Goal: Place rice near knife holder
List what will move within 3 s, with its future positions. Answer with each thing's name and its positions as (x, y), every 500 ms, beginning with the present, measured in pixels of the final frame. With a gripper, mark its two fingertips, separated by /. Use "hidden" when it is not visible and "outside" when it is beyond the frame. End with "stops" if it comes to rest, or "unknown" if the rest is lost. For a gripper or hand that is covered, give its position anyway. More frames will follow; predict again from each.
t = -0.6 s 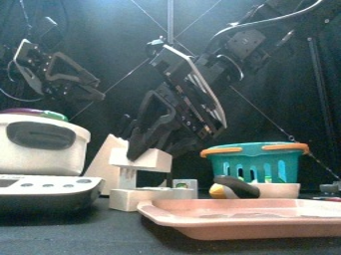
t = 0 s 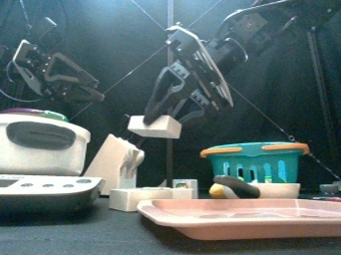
white rice box: (155, 127) (170, 151) (180, 173) (176, 179) (176, 184) (175, 186) hidden
right gripper: (147, 124)/(165, 126) (162, 150)/(180, 150) (172, 172)/(190, 171) (168, 179)/(186, 178) (167, 184)/(186, 184) (166, 186)/(186, 186) (159, 186)/(192, 187)

